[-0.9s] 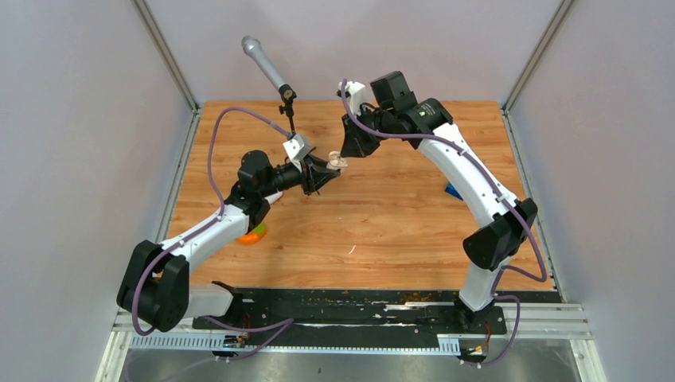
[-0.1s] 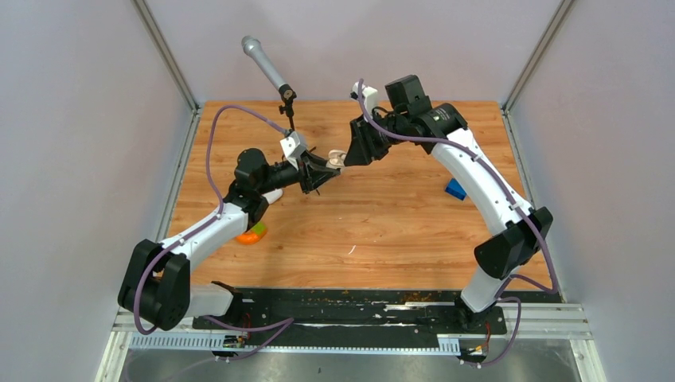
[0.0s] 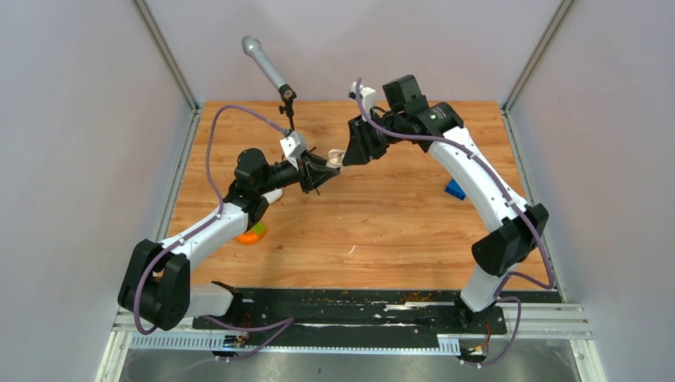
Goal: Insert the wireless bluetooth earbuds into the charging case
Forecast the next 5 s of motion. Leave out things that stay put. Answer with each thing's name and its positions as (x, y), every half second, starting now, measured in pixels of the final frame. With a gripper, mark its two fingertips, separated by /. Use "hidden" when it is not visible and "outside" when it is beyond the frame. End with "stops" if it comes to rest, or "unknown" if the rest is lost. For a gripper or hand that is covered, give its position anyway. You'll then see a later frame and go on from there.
robot's right gripper: (344, 163)/(350, 159) (341, 158)/(345, 155) (341, 157)/(344, 156) (344, 158)/(345, 157) (351, 169)/(352, 167) (356, 170)/(356, 168) (347, 160)/(349, 157) (347, 164)/(351, 160) (344, 163)/(348, 160) (344, 164)/(346, 162) (353, 172)/(354, 169)

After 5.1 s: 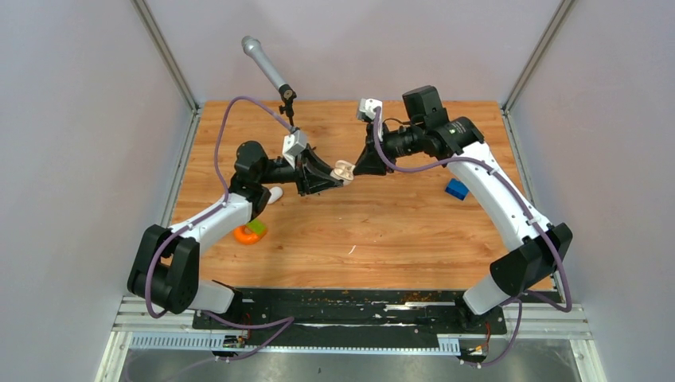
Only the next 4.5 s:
white earbud charging case: (342, 171) (342, 171) (342, 171) (342, 170) (342, 170) (343, 170) (342, 172) (342, 169) (336, 198) (331, 217)
silver microphone on black stand: (283, 101) (283, 101) (283, 101) (283, 101) (283, 101) (283, 101) (283, 101) (283, 101) (283, 97) (271, 112)
robot's left gripper: (343, 177)/(343, 182) (343, 177)/(343, 182) (343, 177)/(343, 182) (343, 176)/(343, 181) (344, 176)/(343, 182) (344, 175)/(344, 181) (344, 175)/(344, 181) (344, 169)/(345, 174) (333, 205)/(335, 208) (324, 221)/(330, 223)
robot's right gripper: (354, 171)/(355, 167) (352, 172)/(352, 168) (353, 173)/(352, 168) (353, 176)/(352, 171) (352, 177)/(351, 172) (351, 181)/(349, 165) (359, 182)/(359, 155) (348, 190)/(351, 158) (367, 188)/(381, 161) (385, 175)/(406, 155)

